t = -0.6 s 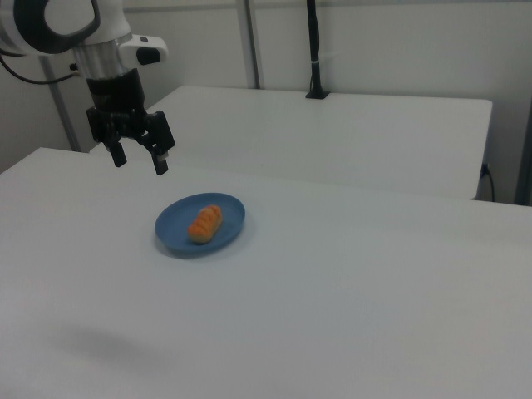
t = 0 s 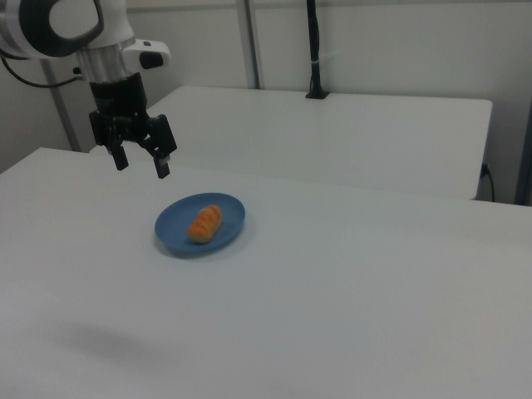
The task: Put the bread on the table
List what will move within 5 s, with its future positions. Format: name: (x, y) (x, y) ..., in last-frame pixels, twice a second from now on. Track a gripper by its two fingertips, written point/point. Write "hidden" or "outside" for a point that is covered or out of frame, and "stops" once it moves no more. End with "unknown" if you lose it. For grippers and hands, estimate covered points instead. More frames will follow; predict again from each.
golden bread roll: (205, 224) (205, 224) (205, 224) (205, 224) (205, 224) (205, 224) (205, 224) (205, 224) (205, 223) (205, 222) (192, 209)
gripper: (166, 175)/(128, 168) (196, 170)/(160, 165) (216, 183)/(182, 178) (219, 204)/(186, 200) (223, 220)/(193, 214) (220, 228)/(190, 222) (223, 221)/(196, 214) (221, 221)/(196, 215) (219, 222)/(198, 217) (211, 220)/(207, 220) (206, 209)/(203, 209)

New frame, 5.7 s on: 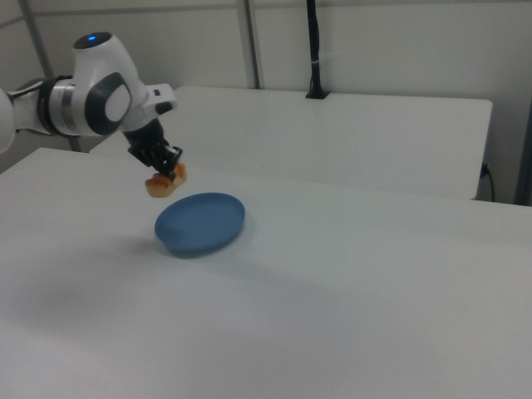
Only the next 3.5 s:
golden bread roll: (166, 180) (148, 191) (130, 202) (111, 213) stops
gripper: (174, 178)/(170, 178) (126, 178)/(123, 178) (117, 190)/(114, 190) (117, 209)/(112, 208) (125, 213)/(106, 209) (128, 211)/(101, 205) (129, 191)/(101, 185) (146, 177)/(115, 175)

